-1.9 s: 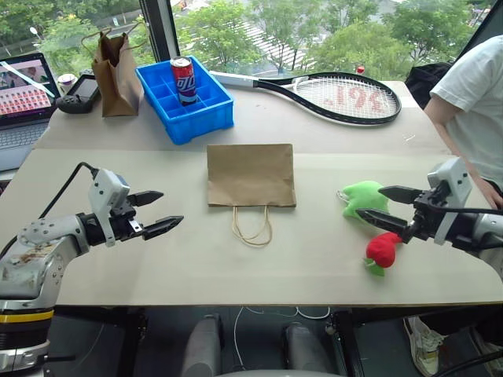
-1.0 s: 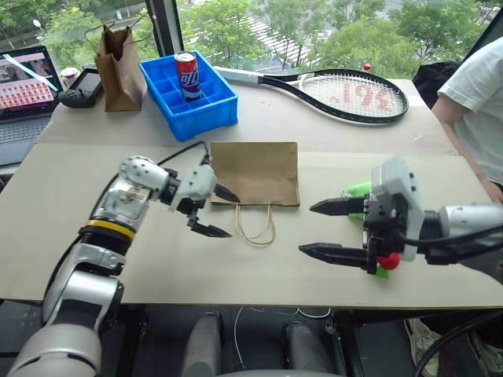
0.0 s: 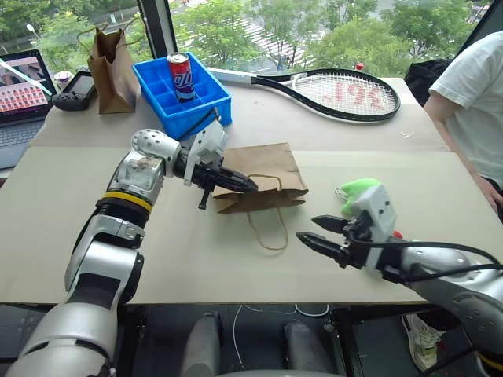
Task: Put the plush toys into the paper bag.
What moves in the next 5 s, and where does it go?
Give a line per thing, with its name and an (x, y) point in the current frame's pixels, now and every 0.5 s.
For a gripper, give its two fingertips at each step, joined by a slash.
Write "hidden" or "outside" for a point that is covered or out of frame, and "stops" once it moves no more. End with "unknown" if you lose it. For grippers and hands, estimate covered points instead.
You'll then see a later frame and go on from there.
brown paper bag: (259, 180) (265, 192) (266, 190) (266, 187) (266, 186) (267, 187) (267, 186) (267, 190) (267, 196) stops
green plush toy: (364, 200) (364, 200) (364, 200) (364, 200) (364, 200) (364, 200) (378, 182) (361, 180) (306, 203) (281, 208) (274, 205)
left gripper: (258, 187)/(257, 190) (279, 180)/(279, 183) (289, 122)/(289, 125) (292, 115)/(292, 118) (296, 142)/(296, 145) (302, 156)/(301, 159) (303, 155)/(303, 158) (308, 156)/(307, 160) (316, 161)/(316, 164) (318, 161)/(317, 164) (311, 163)/(310, 166)
right gripper: (311, 219)/(296, 233) (280, 209)/(273, 217) (272, 207)/(265, 215) (271, 207)/(263, 216) (292, 192)/(279, 206) (388, 153)/(354, 165) (384, 168)/(372, 174) (357, 179)/(354, 183) (300, 198)/(296, 202) (282, 195)/(270, 205) (345, 189)/(319, 202)

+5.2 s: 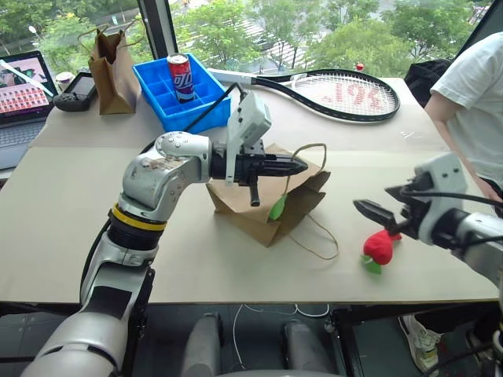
brown paper bag: (266, 196) (267, 194) (267, 193) (264, 188) (257, 180) (248, 188) (248, 193) (248, 192) (255, 183) (272, 168) (261, 176)
green plush toy: (270, 204) (270, 204) (270, 203) hidden hidden hidden hidden hidden hidden hidden (266, 178)
red chili plush toy: (380, 250) (357, 243) (319, 233) (295, 210) (283, 185) (276, 192) (278, 204) (279, 201) (282, 182) (282, 140) (277, 157)
left gripper: (307, 165)/(307, 167) (309, 162)/(308, 165) (309, 161)/(309, 163) (308, 164)/(308, 167) (306, 167)/(306, 171) (305, 165)/(304, 168) (303, 165)/(302, 167) (302, 160)/(301, 162) (292, 140)/(291, 143) (264, 85)/(264, 88) (257, 98)/(256, 100)
right gripper: (384, 189)/(353, 202) (370, 239)/(347, 245) (322, 240)/(314, 245) (296, 216)/(291, 221) (282, 185)/(276, 191) (283, 184)/(270, 196) (317, 190)/(297, 212) (309, 220)/(299, 239) (315, 194)/(313, 197) (320, 120)/(317, 124) (318, 144)/(316, 148)

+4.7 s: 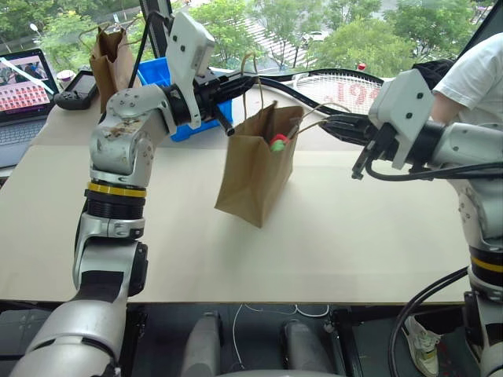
brown paper bag: (259, 167) (263, 182) (262, 182) (262, 182) (263, 181) (263, 178) (268, 176) (271, 181) (275, 186) (271, 188) (271, 189)
red chili plush toy: (279, 145) (276, 165) (273, 166) (273, 166) hidden hidden hidden hidden hidden hidden hidden
left gripper: (259, 77)/(258, 79) (256, 112)/(255, 114) (204, 99)/(225, 125) (216, 153)/(230, 184) (229, 180)/(243, 212) (235, 184)/(248, 204) (240, 185)/(244, 188) (237, 181)/(240, 184) (233, 177)/(237, 180) (231, 171)/(240, 184) (234, 174)/(243, 187)
right gripper: (321, 120)/(318, 124) (317, 160)/(314, 163) (366, 101)/(342, 137) (321, 165)/(312, 177) (281, 188)/(279, 190) (259, 186)/(257, 188) (272, 191)/(270, 193) (324, 200)/(322, 202) (376, 209)/(374, 211) (339, 210)/(337, 212) (317, 213)/(314, 215)

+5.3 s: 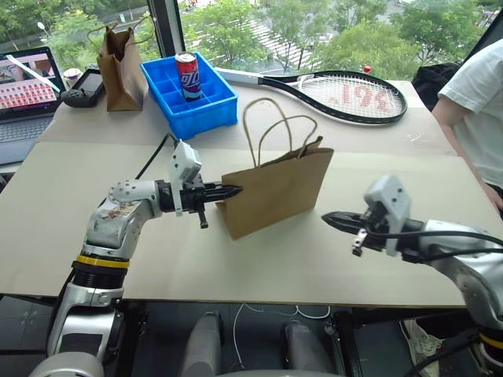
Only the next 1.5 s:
brown paper bag: (274, 189) (275, 218) (275, 221) (274, 223)
left gripper: (239, 187)/(243, 188) (236, 200)/(239, 203) (208, 189)/(213, 206) (181, 177)/(186, 208)
right gripper: (324, 215)/(321, 218) (381, 222)/(379, 225) (386, 218)/(384, 221) (390, 215)/(387, 218)

